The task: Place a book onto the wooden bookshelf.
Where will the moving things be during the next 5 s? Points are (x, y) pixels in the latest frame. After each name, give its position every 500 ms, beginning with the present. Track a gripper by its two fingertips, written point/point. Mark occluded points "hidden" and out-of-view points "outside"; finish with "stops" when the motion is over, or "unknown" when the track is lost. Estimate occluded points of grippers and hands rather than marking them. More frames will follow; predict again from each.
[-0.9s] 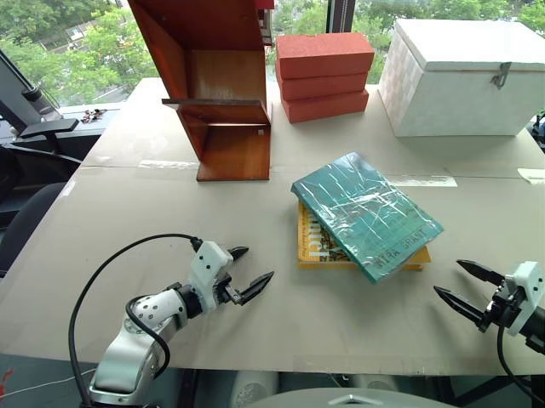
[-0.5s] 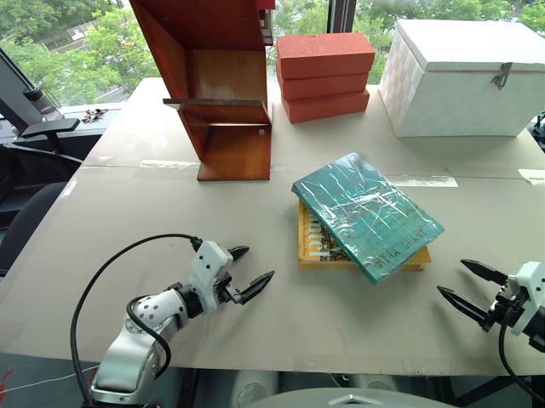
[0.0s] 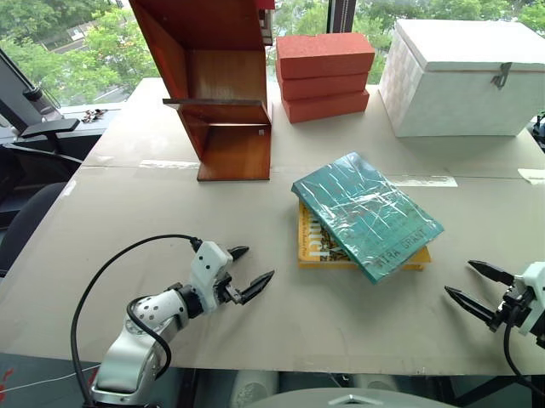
teal plastic-wrapped book: (366, 214) (366, 214) (355, 217) (343, 220) (334, 220) (323, 219) (322, 217) (327, 217) (334, 194) (360, 145) (348, 144)
yellow book: (361, 231) (361, 231) (361, 231) (361, 231) (361, 231) (361, 231) (361, 231) (361, 231) (362, 214) (344, 154) (320, 161)
left gripper: (249, 247)/(274, 270) (261, 210)/(278, 246) (259, 217)/(273, 254) (258, 224)/(268, 262) (253, 229)/(262, 267) (251, 229)/(260, 267) (269, 236)/(282, 249) (294, 233)/(302, 235) (299, 220)/(307, 219) (317, 185)/(324, 185) (312, 184)/(318, 184)
right gripper: (468, 261)/(445, 286) (490, 183)/(458, 198) (443, 205)/(423, 216) (396, 227)/(389, 233) (375, 232)/(373, 236) (369, 222)/(367, 227) (424, 204)/(410, 239) (431, 204)/(416, 248) (438, 193)/(425, 238) (459, 166)/(445, 208) (461, 161)/(448, 202)

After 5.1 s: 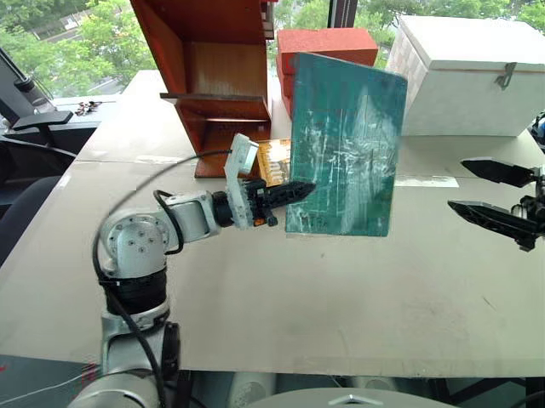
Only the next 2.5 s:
teal plastic-wrapped book: (344, 147) (377, 92) (344, 49) (242, 72) (235, 83) (232, 87)
left gripper: (309, 186)/(316, 185) (319, 150)/(326, 147) (282, 55)/(283, 42) (213, 80)/(211, 68) (168, 82)/(194, 111) (186, 136)/(229, 174)
right gripper: (461, 161)/(447, 202) (454, 163)/(442, 201) (463, 133)/(450, 172) (476, 96)/(467, 126) (482, 133)/(465, 157) (473, 180)/(449, 203)

